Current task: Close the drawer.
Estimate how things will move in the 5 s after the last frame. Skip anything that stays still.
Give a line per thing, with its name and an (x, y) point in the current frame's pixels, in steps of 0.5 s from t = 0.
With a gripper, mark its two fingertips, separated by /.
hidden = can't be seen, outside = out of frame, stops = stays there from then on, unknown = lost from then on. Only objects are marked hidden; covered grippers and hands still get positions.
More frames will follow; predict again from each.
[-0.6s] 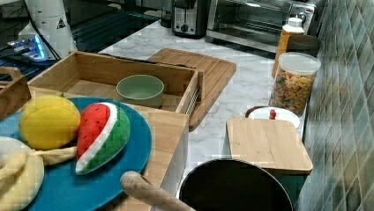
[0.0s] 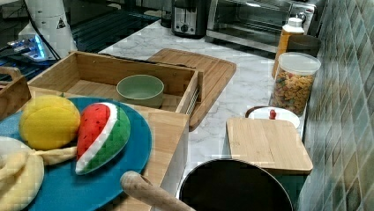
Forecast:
wooden drawer: (120, 89) (120, 89) (120, 89) (120, 89) (120, 89) (120, 89) (120, 89) (117, 91) (114, 95) (108, 101) (95, 113)
green bowl: (140, 92) (140, 92) (140, 92) (140, 92) (140, 92) (140, 92) (140, 92) (138, 94) (136, 97) (133, 100) hidden
robot gripper: outside outside outside (189, 20)/(191, 19) (182, 51)/(184, 50) (169, 57)/(171, 55) (156, 63)/(159, 61) (148, 67)/(150, 65) (142, 70)/(145, 68) (136, 75)/(139, 73) (129, 87)/(132, 85)

